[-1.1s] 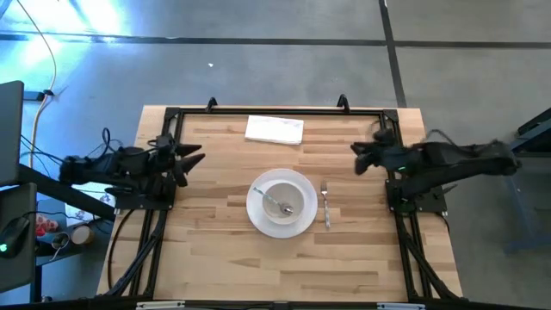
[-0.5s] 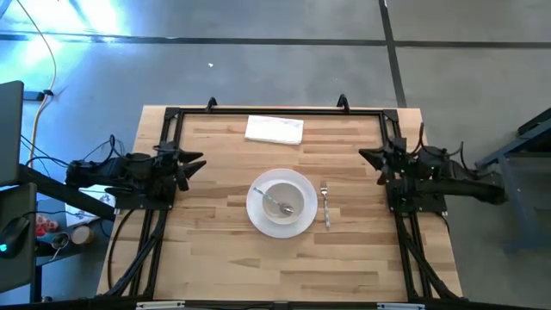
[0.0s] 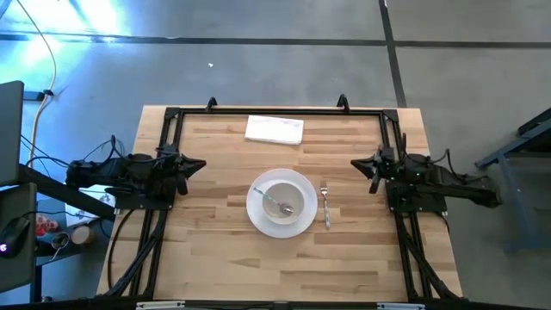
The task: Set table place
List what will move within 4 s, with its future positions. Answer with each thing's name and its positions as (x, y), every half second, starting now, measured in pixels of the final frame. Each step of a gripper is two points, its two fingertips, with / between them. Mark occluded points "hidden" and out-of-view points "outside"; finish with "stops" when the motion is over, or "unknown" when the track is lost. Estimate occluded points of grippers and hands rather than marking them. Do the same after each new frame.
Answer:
robot's left gripper: (206, 163)/(206, 163) (216, 172)/(216, 172) stops

